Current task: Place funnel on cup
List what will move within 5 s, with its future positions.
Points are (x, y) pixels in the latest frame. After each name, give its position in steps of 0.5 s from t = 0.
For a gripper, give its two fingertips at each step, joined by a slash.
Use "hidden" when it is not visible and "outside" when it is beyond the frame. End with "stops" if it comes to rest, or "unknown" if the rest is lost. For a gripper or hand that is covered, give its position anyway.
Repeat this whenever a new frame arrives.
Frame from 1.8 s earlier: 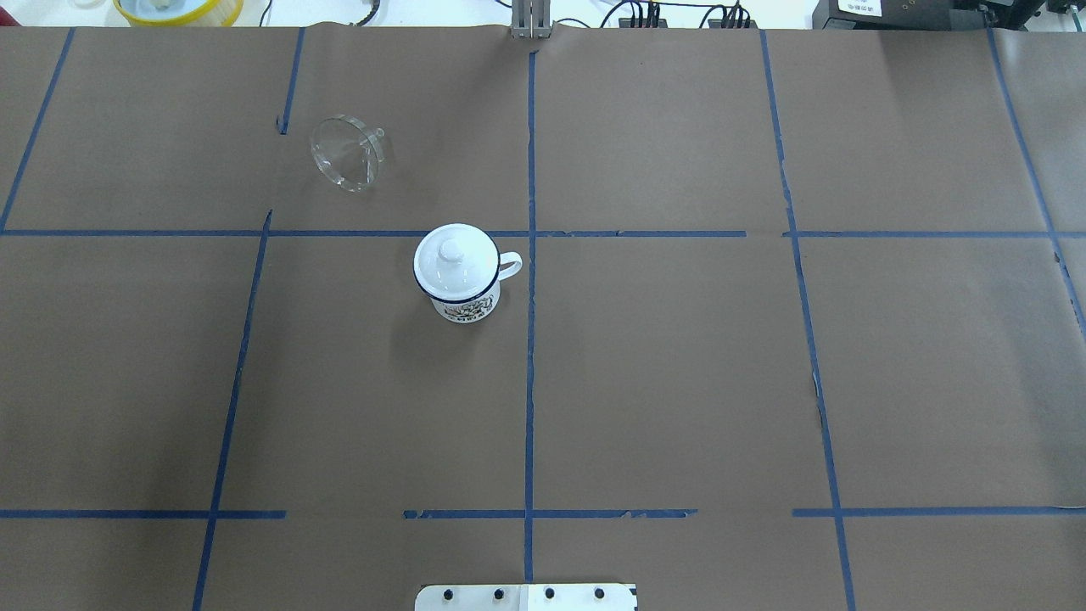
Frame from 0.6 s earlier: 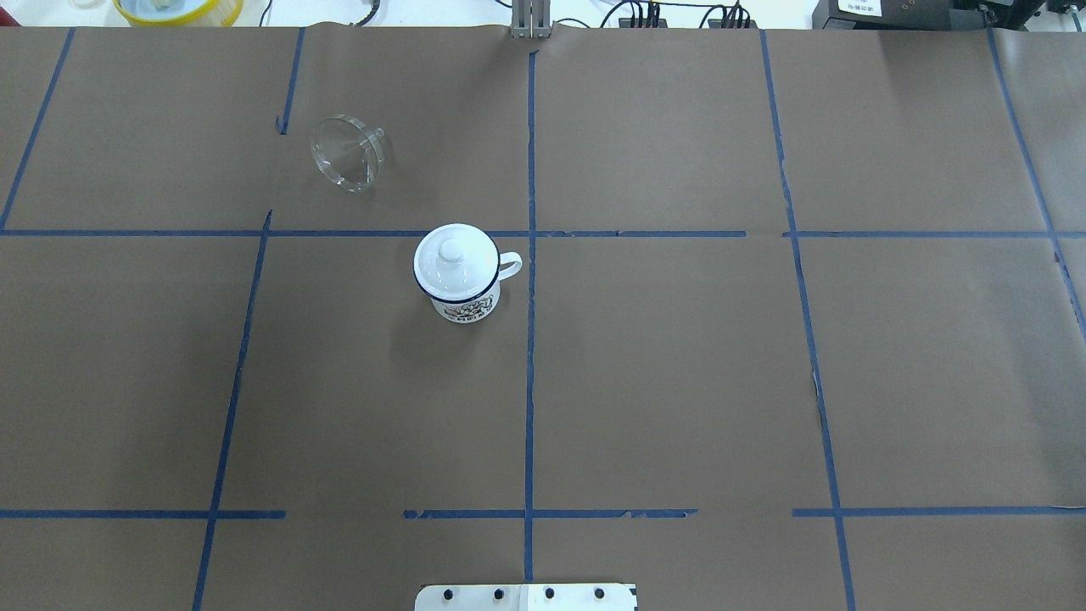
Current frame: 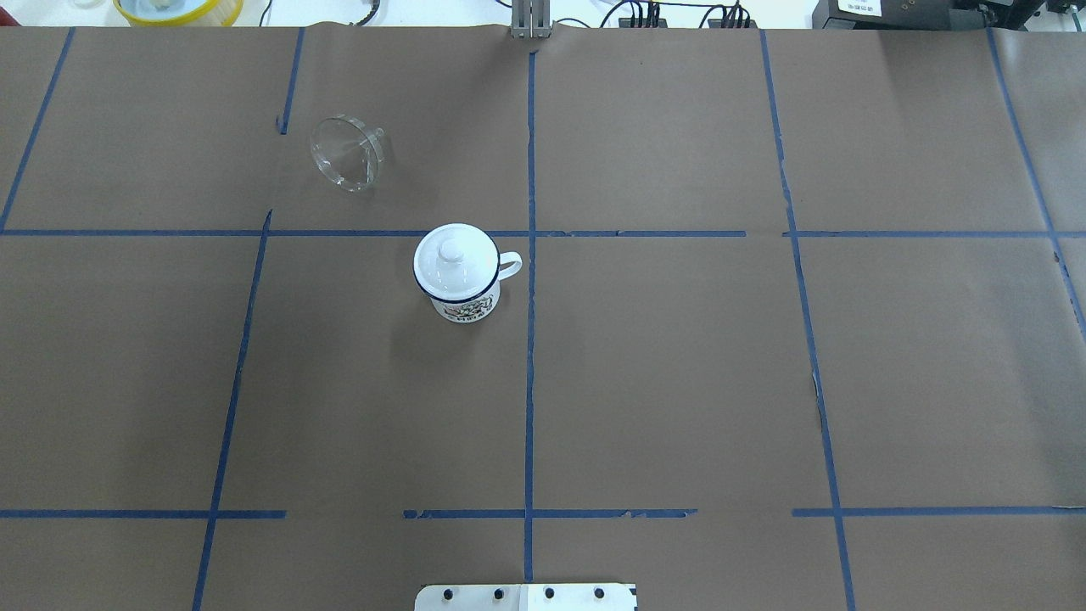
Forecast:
robot's left gripper: outside (175, 96)/(237, 100) (323, 129)/(397, 125) (409, 201)/(482, 196) (408, 235)/(475, 229) (428, 254)/(480, 250) (432, 265)/(480, 263) (426, 262)/(475, 260) (427, 257)/(475, 254) (428, 252)/(475, 249) (427, 249)/(472, 245)

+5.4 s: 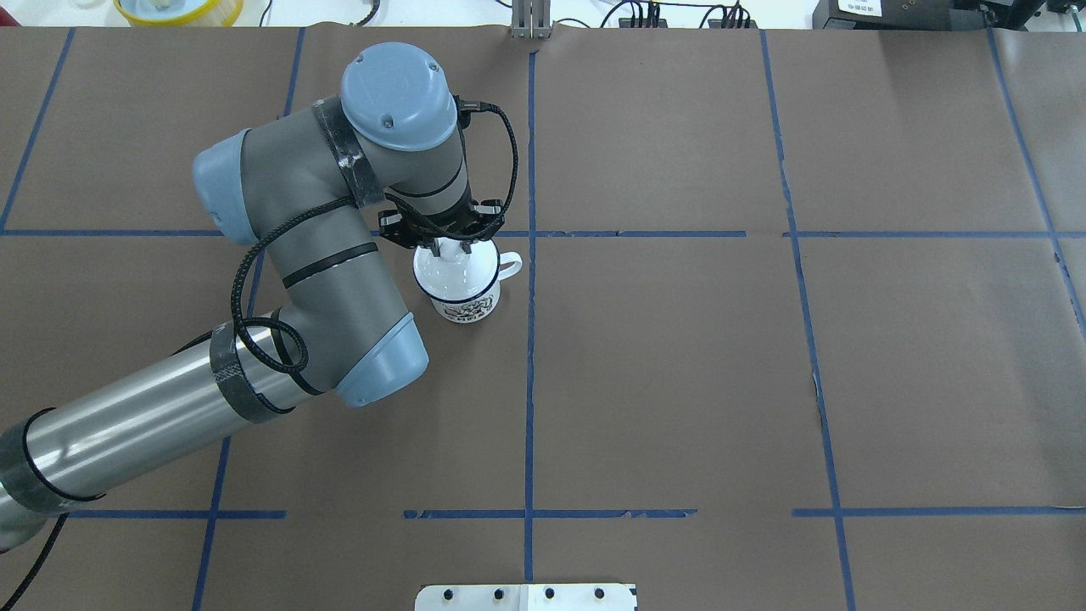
white round lid: (455, 261) (458, 261) (440, 265) (420, 270) (428, 360) (431, 375) stops
robot's left gripper: (434, 250)/(469, 246) (444, 248)/(470, 246) (435, 241)/(462, 238) (401, 272)/(429, 269) (413, 347)/(440, 345) (418, 365)/(443, 363) (416, 367)/(443, 364) (390, 347)/(456, 343) (331, 220)/(402, 205) (315, 146)/(363, 98) (311, 146)/(332, 91)

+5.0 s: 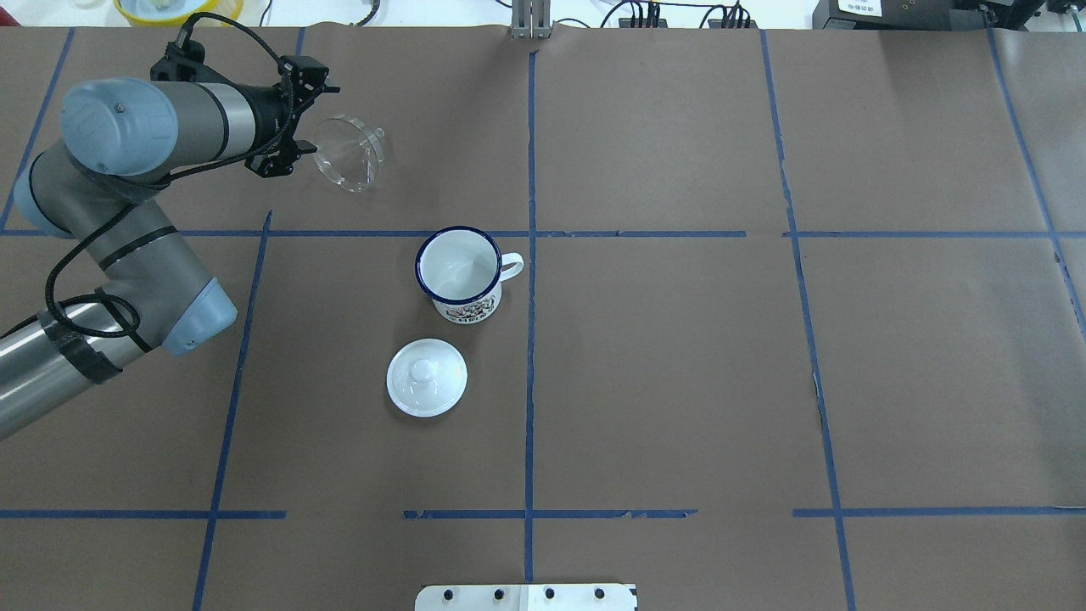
clear glass funnel: (350, 153) (350, 153) (350, 153) (350, 153) (357, 143) (367, 129) (383, 147) (399, 175) hidden hidden hidden
robot's left gripper: (311, 146)/(333, 90) (318, 153)/(330, 102) (335, 143)/(342, 99) (339, 137)/(344, 103) (342, 117)/(343, 112) (356, 95)/(357, 93) (364, 87)/(365, 84) (400, 123)/(402, 121) (447, 176)/(449, 174) (462, 219)/(464, 218) (476, 228)/(478, 226)

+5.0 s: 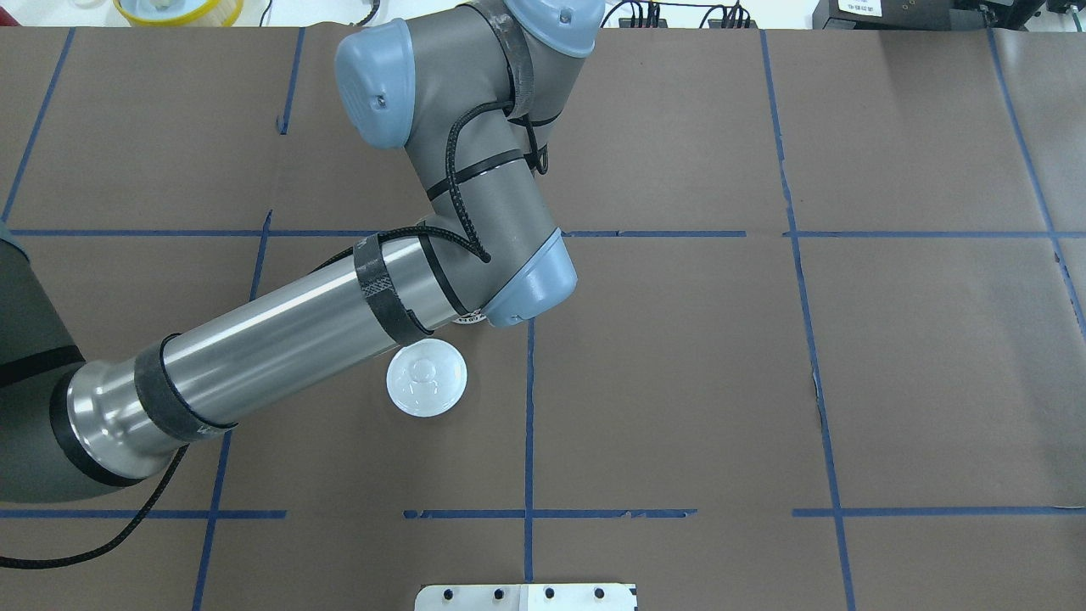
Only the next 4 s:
robot's left gripper: (475, 228)/(477, 226) (485, 233)/(488, 231) (474, 247)/(499, 232) (396, 212)/(468, 189) (163, 119)/(244, 121) outside outside outside outside

